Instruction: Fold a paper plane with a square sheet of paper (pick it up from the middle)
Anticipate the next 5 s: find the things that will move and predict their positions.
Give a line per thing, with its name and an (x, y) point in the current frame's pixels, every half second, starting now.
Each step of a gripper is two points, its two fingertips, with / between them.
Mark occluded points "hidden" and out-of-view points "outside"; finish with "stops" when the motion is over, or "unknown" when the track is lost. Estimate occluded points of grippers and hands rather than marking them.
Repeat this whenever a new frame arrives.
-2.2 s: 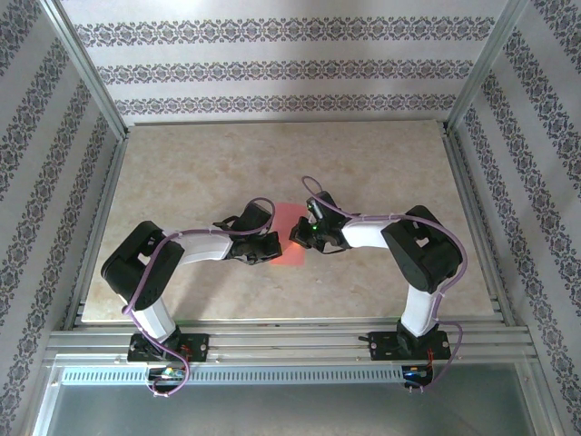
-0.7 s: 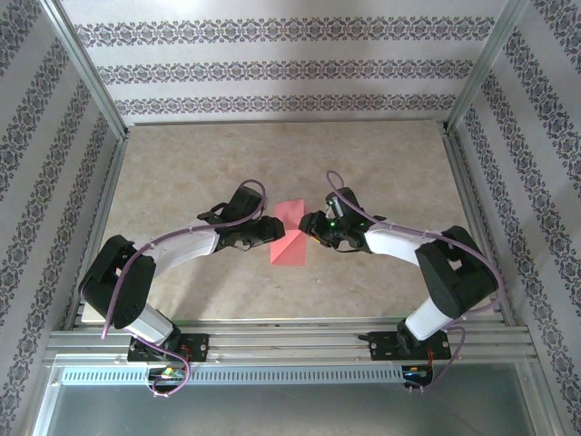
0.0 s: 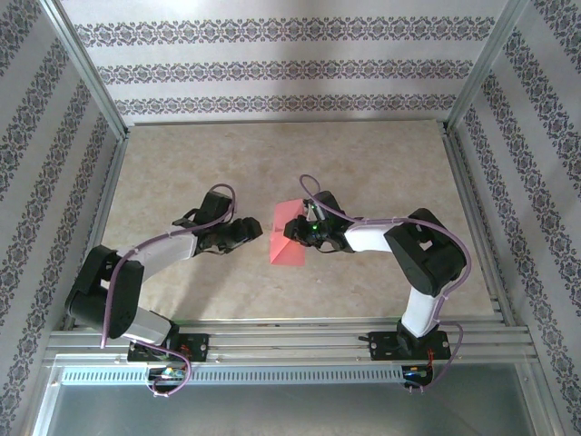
pink folded paper sheet: (288, 233) (282, 221) (275, 190) (271, 189) (274, 195) (274, 197) (257, 204) (216, 207) (236, 218) (250, 229) (250, 229)
robot's left gripper: (244, 242)/(260, 233) (237, 234)/(257, 221) (255, 218)/(267, 205) (265, 205)/(268, 199) (266, 204)/(267, 201) (266, 206)/(267, 205) (259, 215)/(259, 215) (215, 213)/(216, 213) (245, 235)/(250, 237) (252, 230)/(276, 230) (190, 241)/(216, 226)
robot's right gripper: (284, 234)/(288, 236) (282, 216)/(282, 216) (276, 189)/(277, 189) (271, 186)/(271, 187) (273, 189)/(273, 189) (272, 192)/(273, 193) (301, 190)/(306, 199) (322, 190)/(331, 199) (331, 195)/(341, 205) (324, 208)/(336, 216) (248, 233)/(257, 235)

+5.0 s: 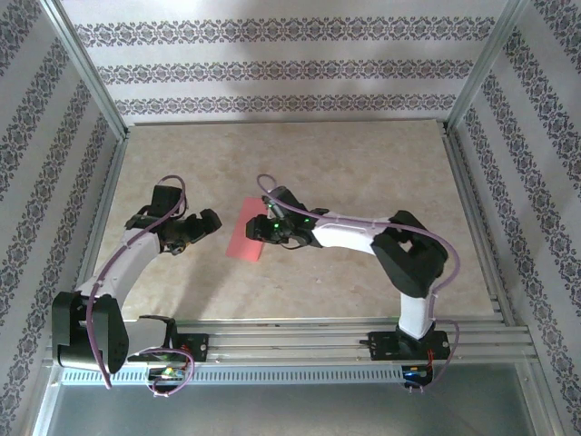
pink folded paper sheet: (250, 229) (250, 231) (262, 239) (269, 243) stops
robot's left gripper: (190, 241)/(216, 226) (192, 242)/(217, 226) (208, 237)/(227, 223) (247, 231)/(253, 226) (243, 244)/(250, 238) (250, 263)/(255, 258) (253, 266)/(258, 261) (254, 265)/(259, 261) (259, 262)/(264, 258) (256, 258)/(260, 255) (257, 254)/(259, 253)
robot's right gripper: (249, 232)/(257, 234) (245, 247)/(254, 248) (271, 257)/(279, 253) (276, 260)/(282, 255) (274, 258)/(281, 254) stops

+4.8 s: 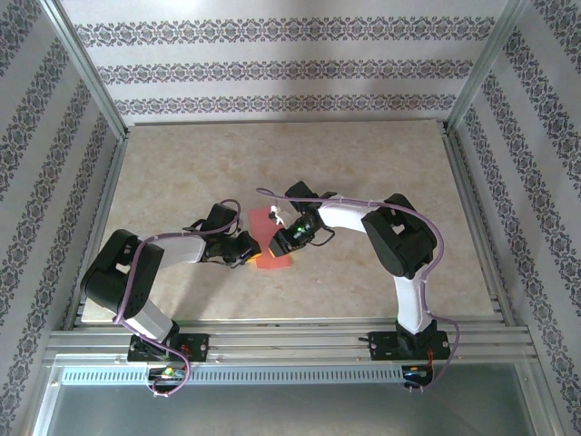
robot's left gripper: (258, 256)/(260, 254) (258, 252)/(259, 252) (259, 244)/(260, 243) (259, 243)/(260, 243) (259, 243)/(260, 243) (259, 243)/(260, 243) (237, 226)/(243, 219) (260, 226)/(263, 223) (265, 230)/(265, 230) stops
robot's right gripper: (273, 255)/(280, 252) (274, 254)/(282, 250) (274, 262)/(284, 248) (264, 260)/(274, 243) (263, 257)/(271, 243) (265, 251)/(266, 249) (265, 253)/(266, 253) (264, 261)/(265, 261) (265, 263)/(265, 262) (267, 259)/(268, 258) (273, 250)/(273, 249)

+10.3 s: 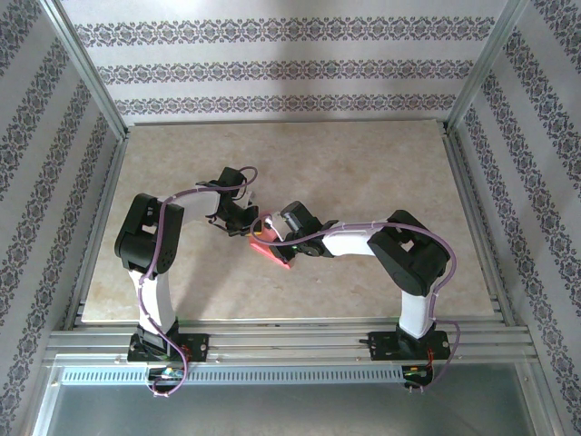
robot's left gripper: (259, 233)/(260, 233) (245, 230)/(249, 228) (261, 242)/(261, 241) (263, 242)/(264, 242) (263, 244)/(263, 243) stops
robot's right gripper: (272, 249)/(274, 248) (272, 249)/(274, 248) (272, 249)/(273, 248) (272, 249)/(273, 248) (272, 249)/(273, 248) (272, 249)/(273, 248) (271, 248)/(275, 245) (273, 228)/(280, 226) (266, 260)/(269, 259) (272, 261)/(274, 261) (274, 261)/(277, 261)

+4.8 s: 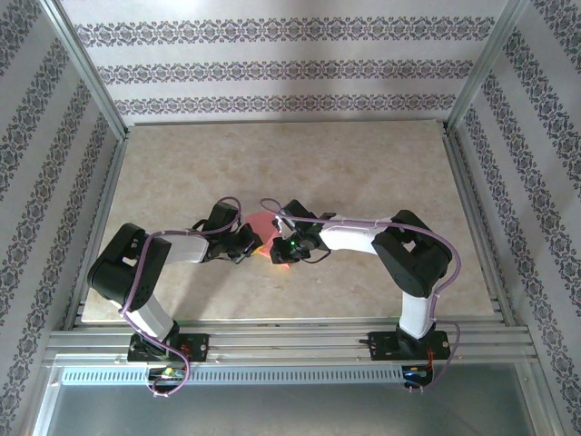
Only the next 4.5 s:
robot's left gripper: (262, 247)/(262, 247) (262, 247)/(262, 247) (262, 247)/(262, 247) (262, 247)/(262, 247) (262, 247)/(262, 246) (262, 246)/(263, 246) (272, 248)/(272, 248) (271, 255)/(271, 255) (265, 253)/(265, 252) (248, 243)/(248, 243)
robot's right gripper: (274, 261)/(276, 260) (275, 263)/(278, 262) (277, 265)/(280, 265) (287, 273)/(289, 273) (276, 261)/(278, 260) stops

